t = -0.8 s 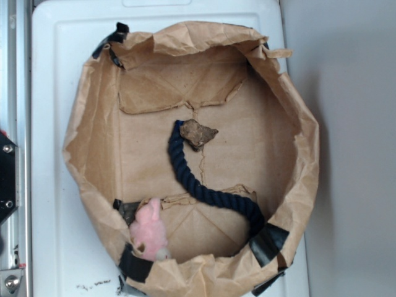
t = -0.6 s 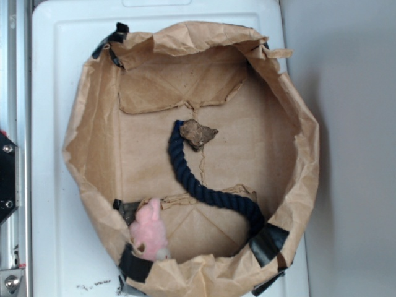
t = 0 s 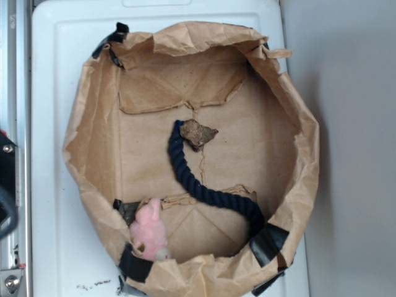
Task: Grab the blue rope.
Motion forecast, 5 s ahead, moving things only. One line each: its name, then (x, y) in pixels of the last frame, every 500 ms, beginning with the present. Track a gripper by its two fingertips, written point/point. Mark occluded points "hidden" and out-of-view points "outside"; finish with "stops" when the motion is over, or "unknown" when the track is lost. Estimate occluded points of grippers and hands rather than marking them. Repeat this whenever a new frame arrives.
black robot gripper: outside outside outside outside outside outside outside outside (138, 147)/(193, 145) (176, 143)/(230, 145) (185, 149)/(238, 156)

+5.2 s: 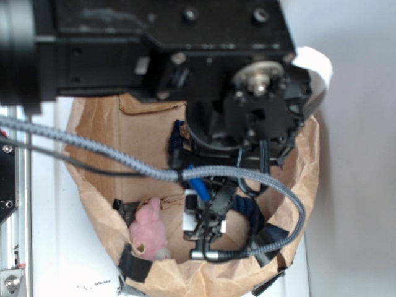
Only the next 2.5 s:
dark blue rope: (205, 194) (205, 194) (205, 194) (206, 194) (209, 194) (213, 193)
black robot gripper: (189, 152)/(241, 160) (213, 163)/(262, 177) (209, 174)/(249, 191) (207, 184)/(239, 199) (217, 197)/(230, 204) (213, 194)/(227, 200)

